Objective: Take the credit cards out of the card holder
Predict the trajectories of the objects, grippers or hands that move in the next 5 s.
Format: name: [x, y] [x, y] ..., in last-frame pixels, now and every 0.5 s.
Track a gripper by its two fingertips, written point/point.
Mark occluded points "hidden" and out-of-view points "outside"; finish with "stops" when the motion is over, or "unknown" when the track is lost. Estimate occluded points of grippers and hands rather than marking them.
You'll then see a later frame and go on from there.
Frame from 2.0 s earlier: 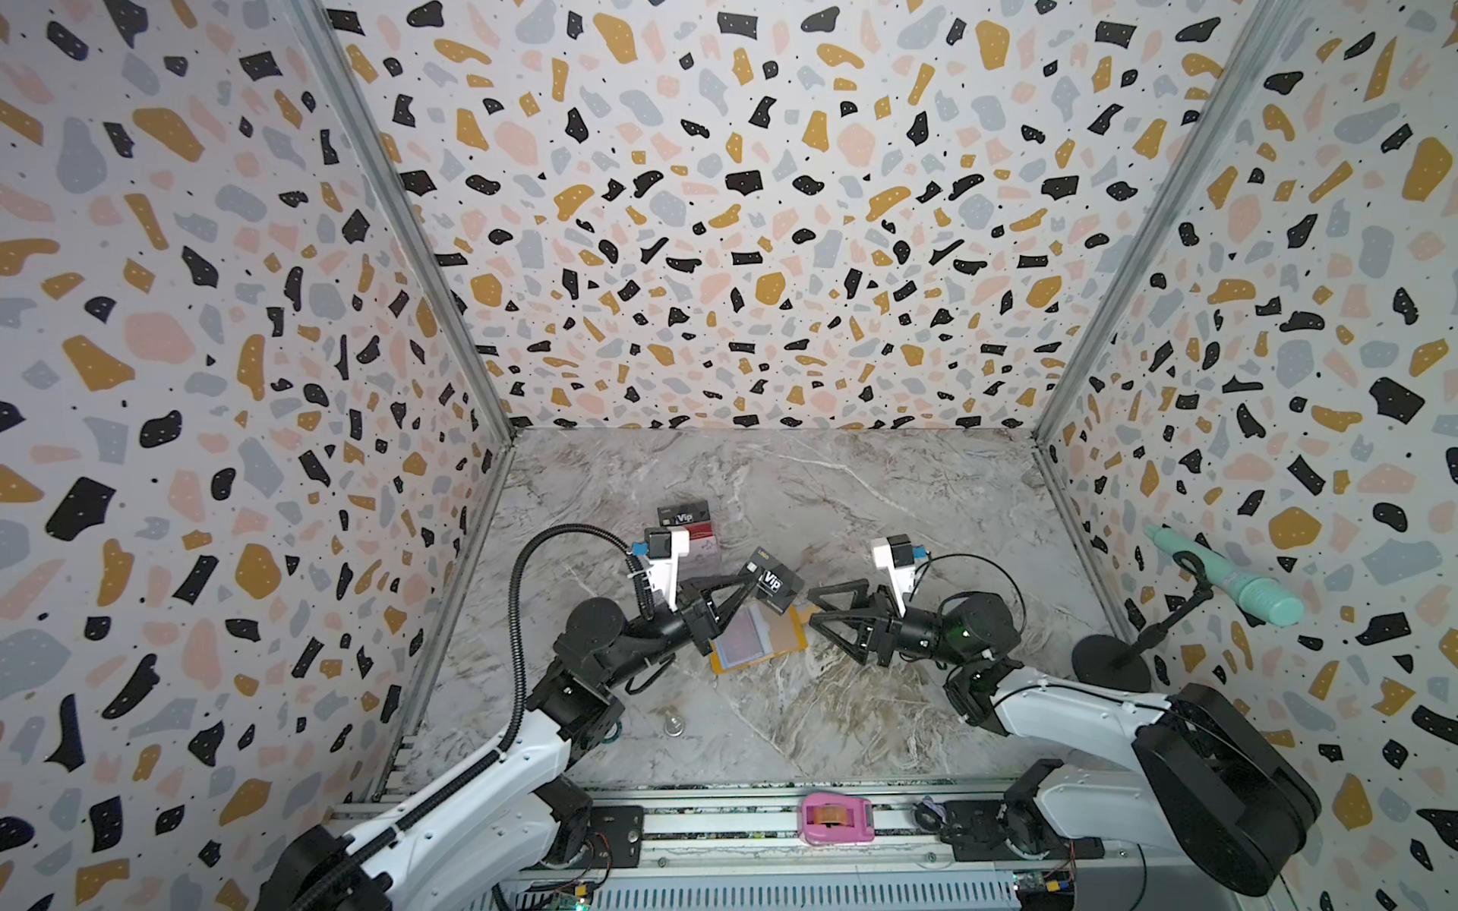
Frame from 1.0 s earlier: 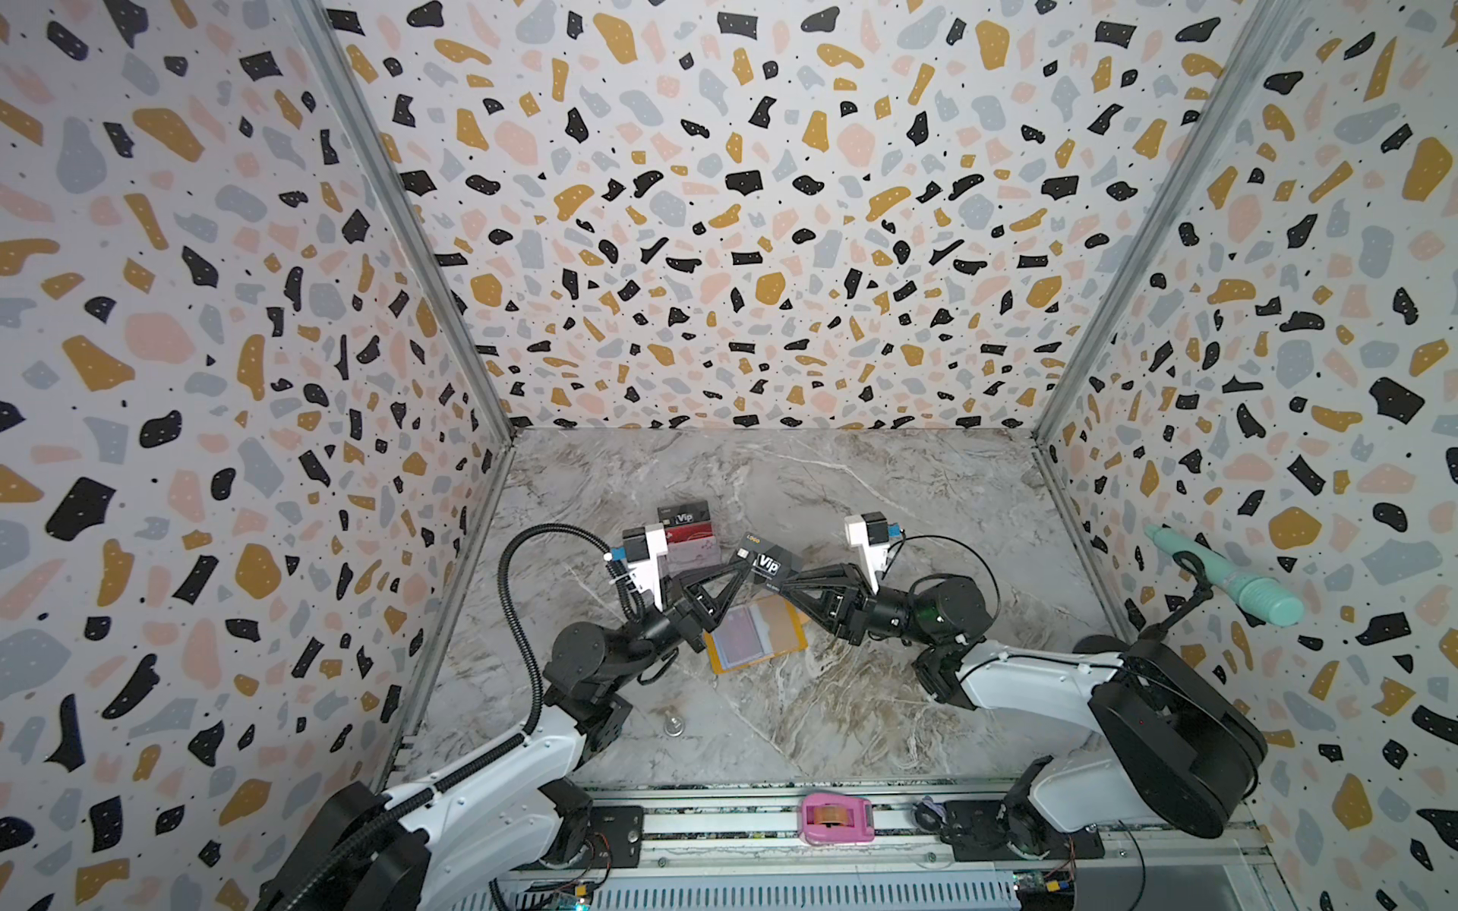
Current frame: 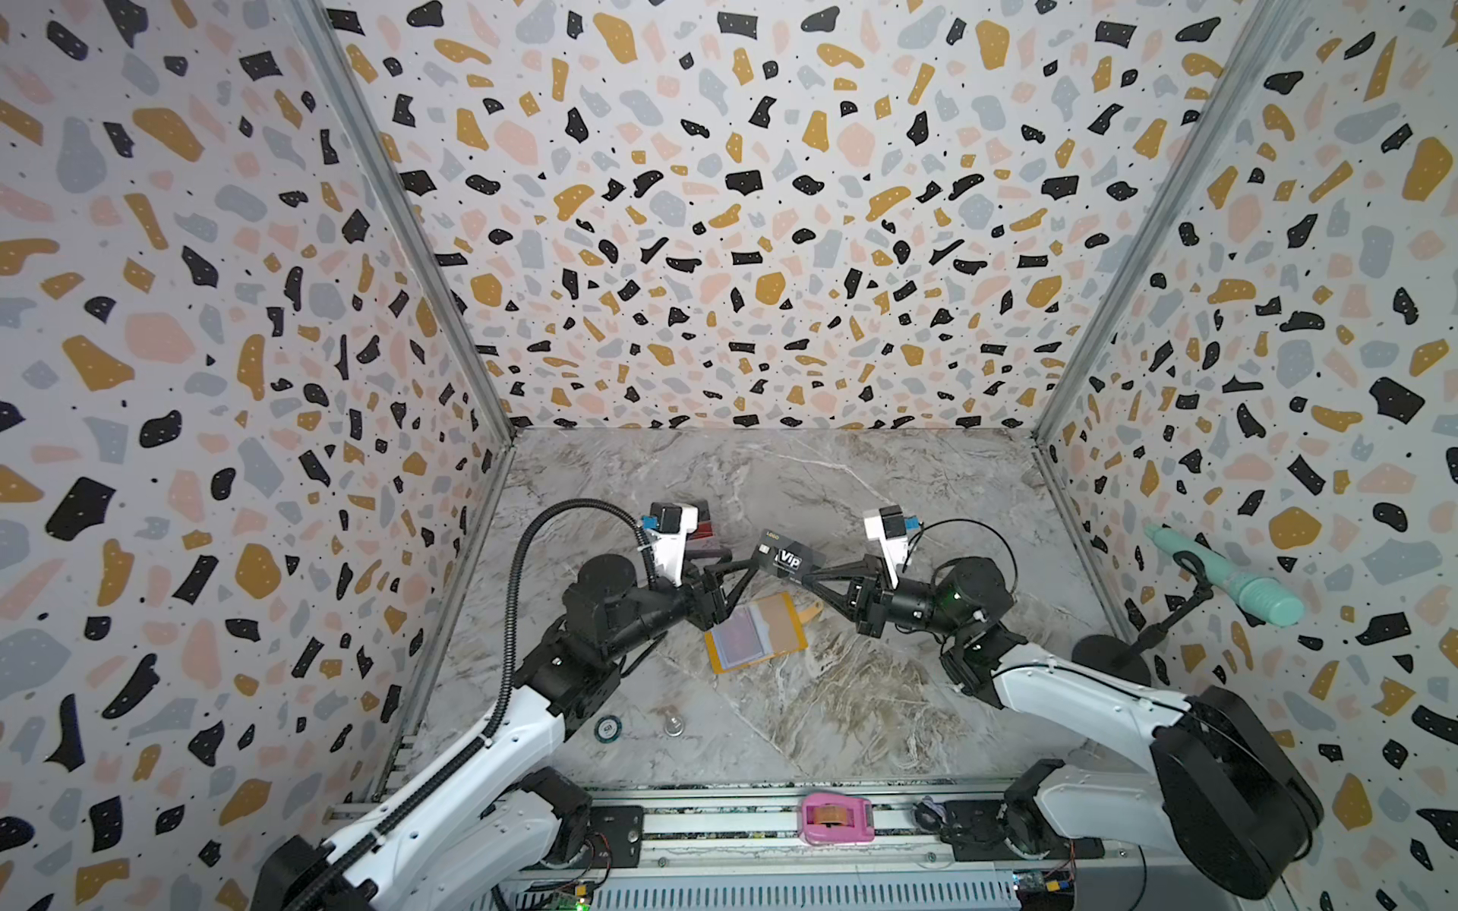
black VIP card: [786, 556] [781, 606] [761, 624] [759, 627] [759, 629] [757, 625] [743, 602] [718, 564] [700, 532] [688, 519] [686, 515]
robot's left gripper: [730, 554]/[753, 566] [729, 552]/[751, 577] [749, 579]/[760, 602] [752, 589]/[761, 609] [756, 599]/[761, 615] [760, 613]/[760, 615] [755, 598]/[755, 598] [718, 548]/[718, 548] [701, 530]/[701, 530] [688, 518]/[688, 518] [688, 509]/[688, 509]
robot's right gripper: [803, 583]/[803, 583] [802, 621]/[802, 621] [789, 631]/[789, 631] [787, 637]/[787, 636] [786, 632]/[786, 632] [786, 630]/[786, 630] [796, 620]/[802, 589] [814, 608]/[844, 568] [826, 605]/[863, 570] stops

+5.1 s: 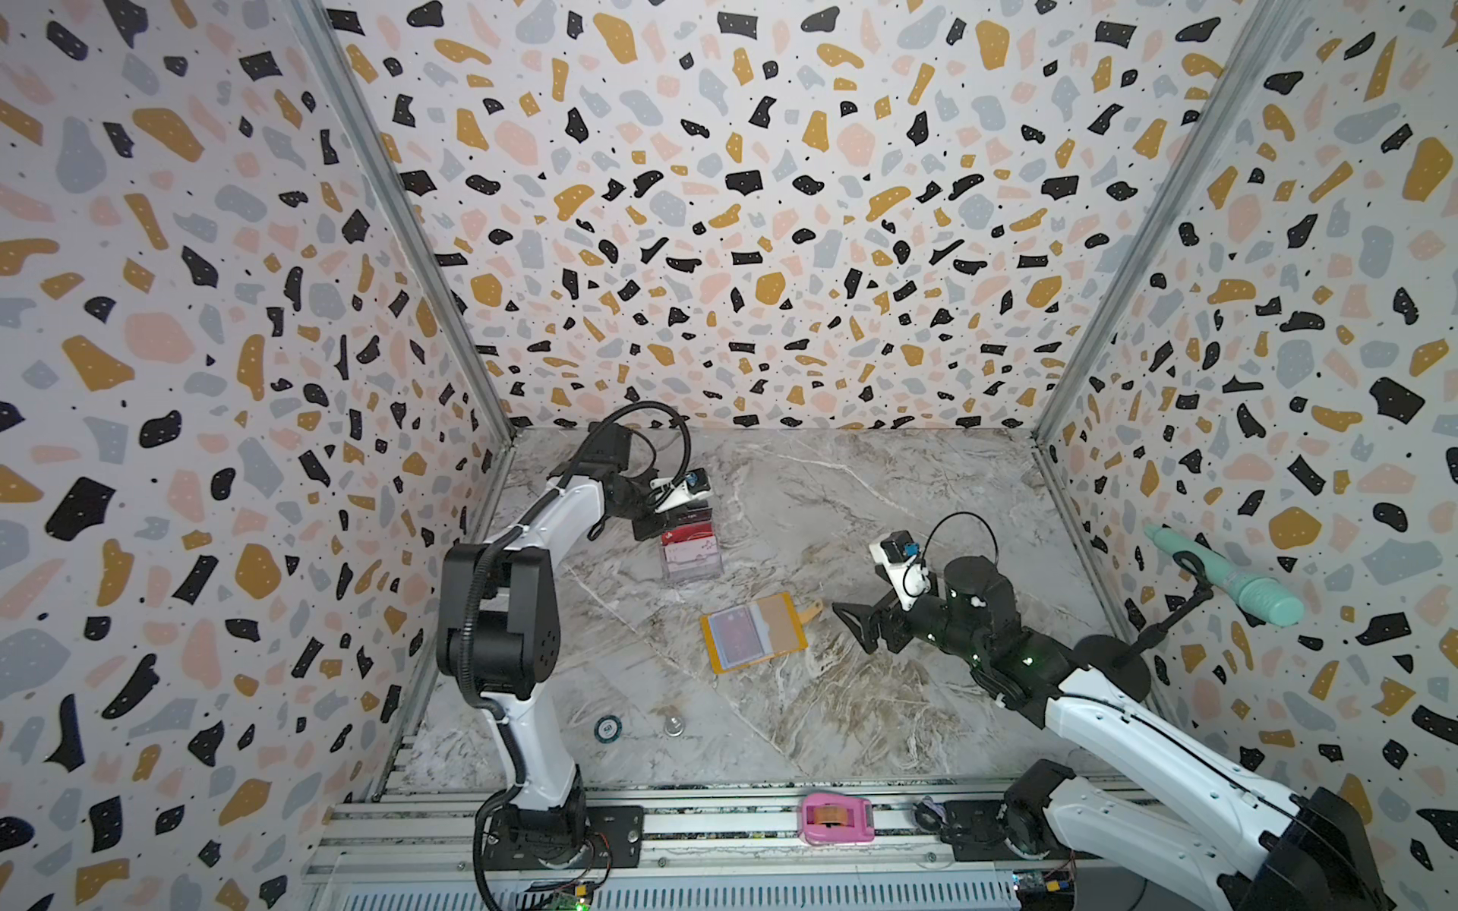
robot's left gripper: [686, 511]/[686, 511] [684, 512]/[684, 512] [684, 507]/[684, 507] [683, 506]/[684, 509] [682, 501]/[685, 509] [674, 481]/[684, 494] [655, 448]/[673, 463] [626, 473]/[651, 477] [673, 556]/[693, 559] [704, 619]/[710, 620] [718, 645]/[718, 645]
robot's right gripper: [834, 606]/[873, 573] [834, 608]/[874, 576] [834, 608]/[873, 576] [834, 608]/[873, 576] [837, 605]/[877, 573] [837, 604]/[878, 573] [837, 605]/[878, 575] [828, 595]/[870, 569] [811, 591]/[850, 569] [794, 604]/[830, 581] [767, 625]/[796, 606]

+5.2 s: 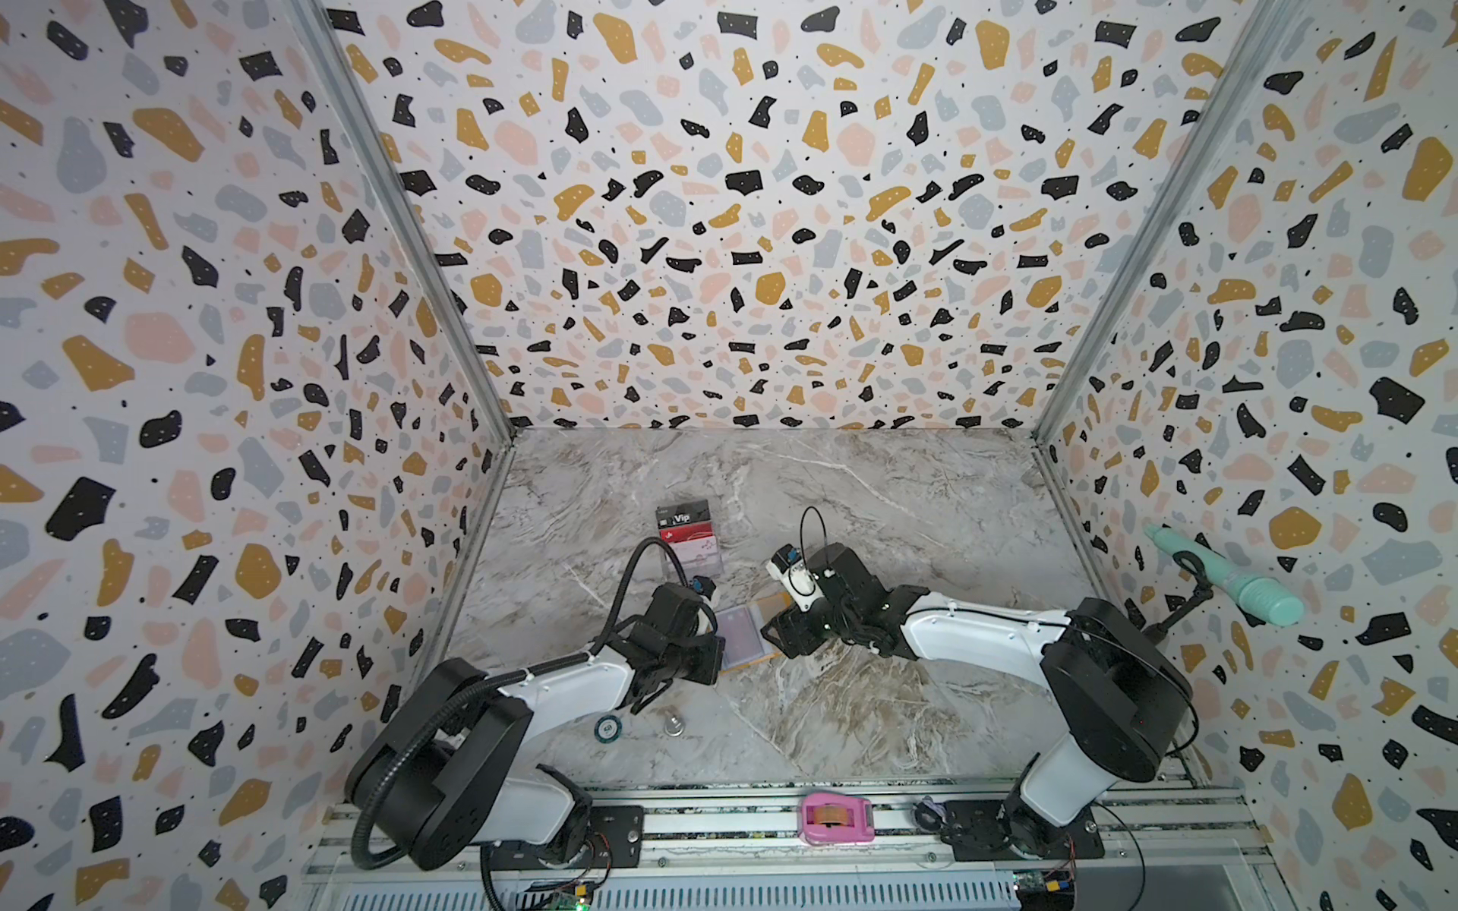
robot's right gripper: [760, 631]/[788, 612] [734, 634]/[762, 612] [730, 635]/[760, 615] [728, 644]/[759, 622] [735, 638]/[760, 621] [740, 630]/[763, 616] [759, 619]/[781, 608] [782, 613]/[805, 603] [788, 603]/[810, 594] [763, 621]/[780, 616] [754, 623]/[769, 619]

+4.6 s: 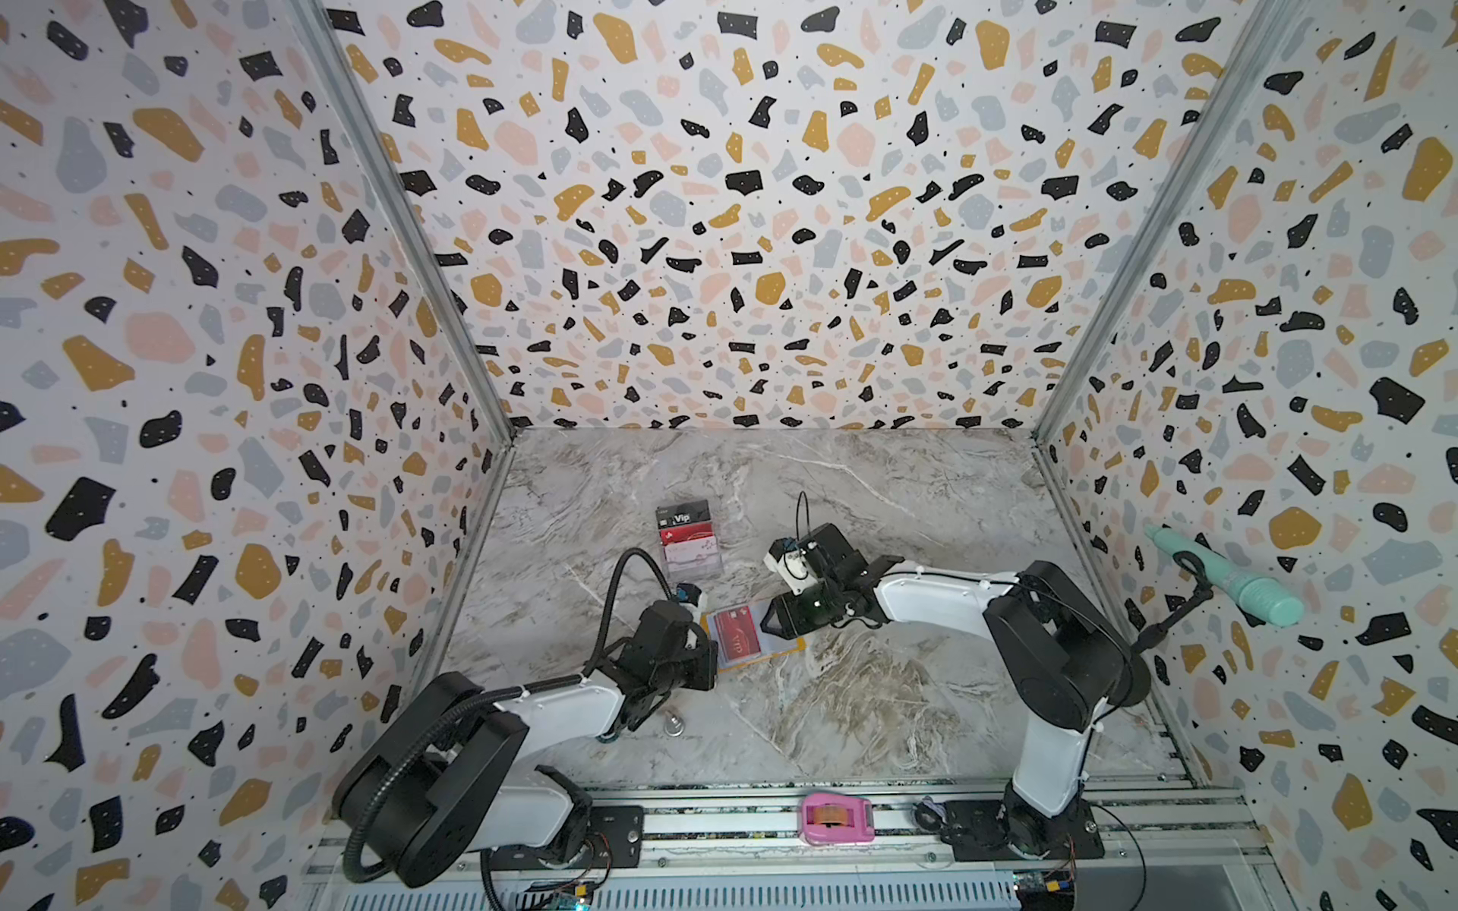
robot's right gripper: [761, 624]/[777, 619] [753, 622]/[767, 619] [747, 624]/[761, 621] [745, 628]/[754, 627] [738, 625]/[746, 626] stops

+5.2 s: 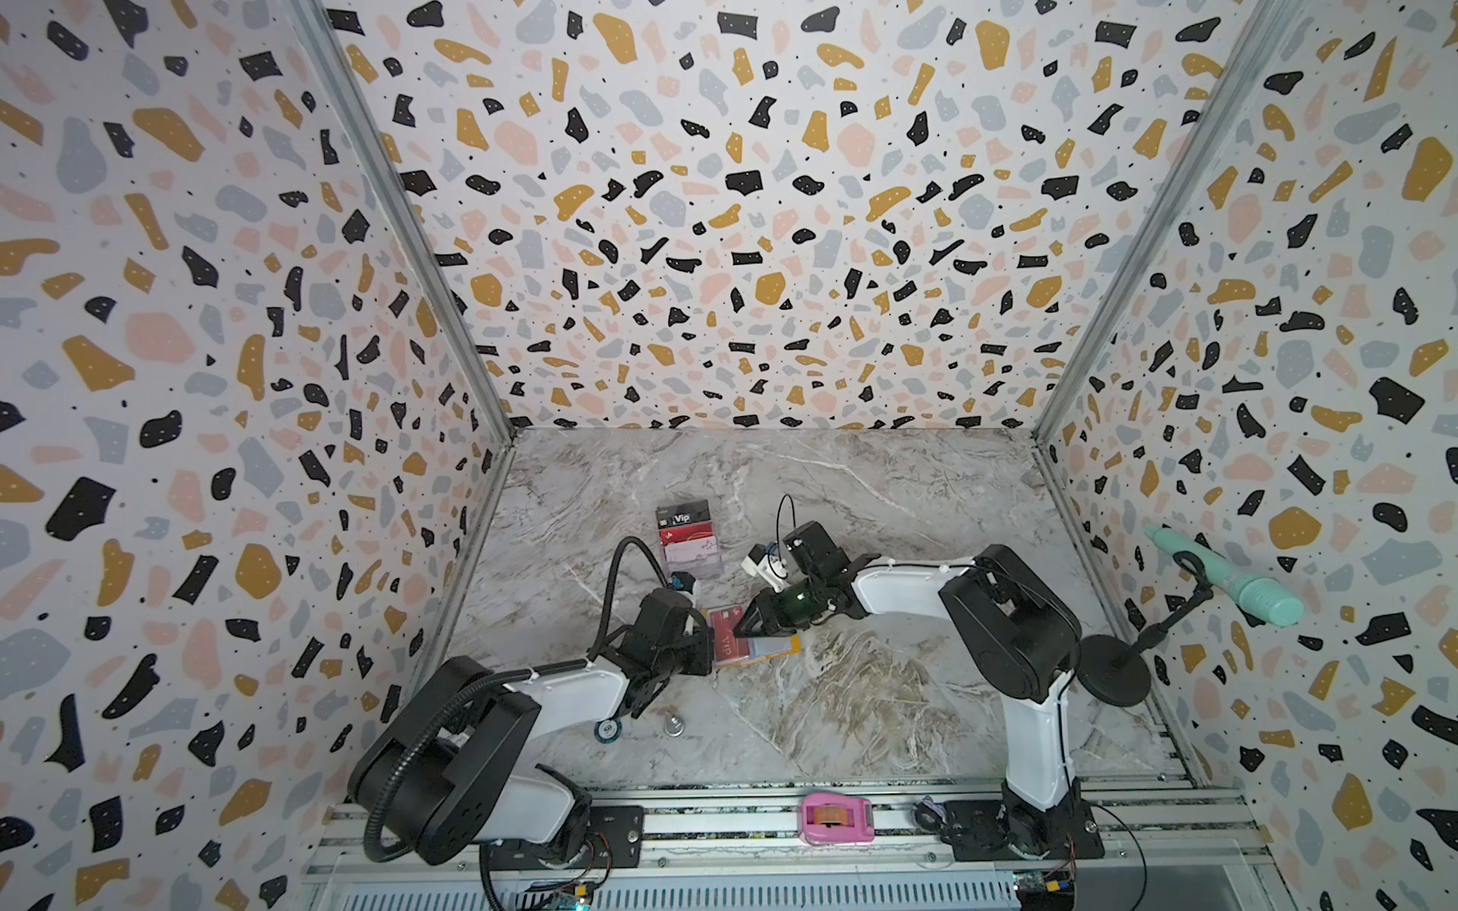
red VIP card: [729, 633] [731, 631] [734, 631] [731, 631] [732, 630] [737, 629] [745, 628] [758, 624] [763, 622] [779, 613] [779, 588]
robot's left gripper: [711, 637]/[711, 637] [713, 636]/[713, 636] [714, 635]/[714, 635] [714, 635]/[714, 635] [715, 635]/[715, 635] [715, 635]/[715, 635] [716, 634]/[716, 634] [716, 634]/[716, 634] [717, 634]/[717, 634] [711, 638]/[726, 639] [716, 612]/[742, 618]
robot's right gripper: [733, 631]/[741, 632] [736, 628]/[743, 629] [740, 626]/[746, 627] [738, 625]/[742, 626] [726, 639]/[730, 640] [732, 637]/[736, 638] [743, 633]/[746, 634] [754, 628]/[756, 629] [764, 628]/[765, 629] [779, 619]/[779, 619] [780, 598]/[780, 598]

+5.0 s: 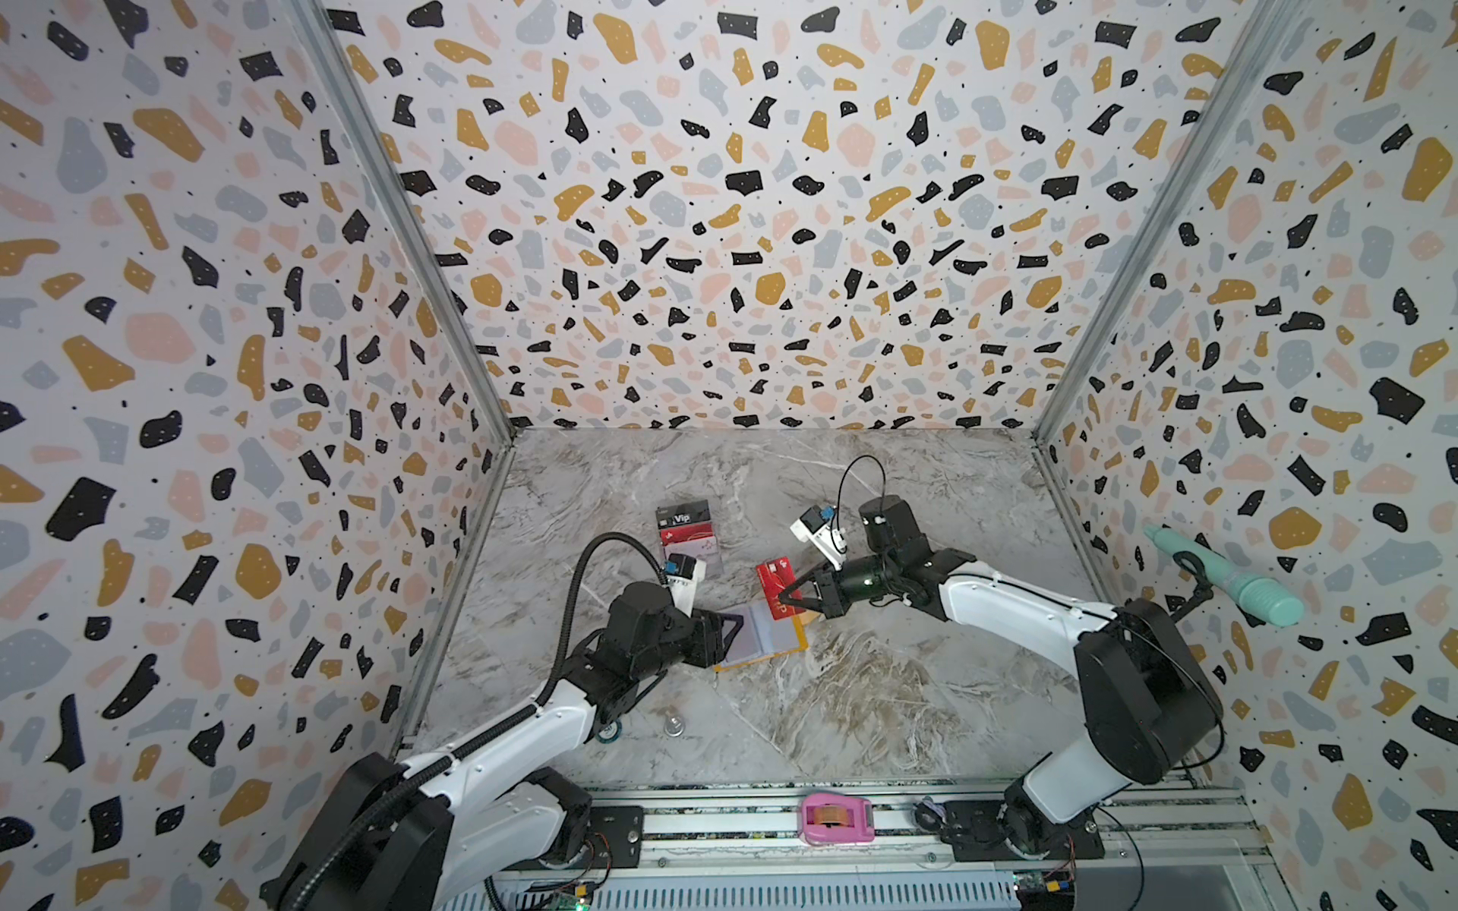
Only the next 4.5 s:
red VIP card: [779, 588] [783, 606] [779, 621] [776, 607] [768, 587] [752, 568] [740, 565] [734, 565] [743, 563] [779, 556]
robot's left gripper: [717, 612]/[743, 618] [750, 608]/[764, 621] [763, 615]/[766, 619] [765, 612]/[765, 612] [744, 576]/[744, 576] [724, 564]/[724, 564] [709, 564]/[709, 564] [706, 563]/[706, 563] [709, 559]/[714, 563] [698, 554]/[726, 566]
robot's right gripper: [780, 598]/[780, 598] [784, 621]/[784, 621] [780, 640]/[780, 640] [780, 645]/[777, 633] [786, 629]/[787, 603] [777, 591]/[777, 575] [758, 586]/[756, 578] [751, 583]/[750, 581] [758, 581]/[758, 580] [807, 576]/[807, 576]

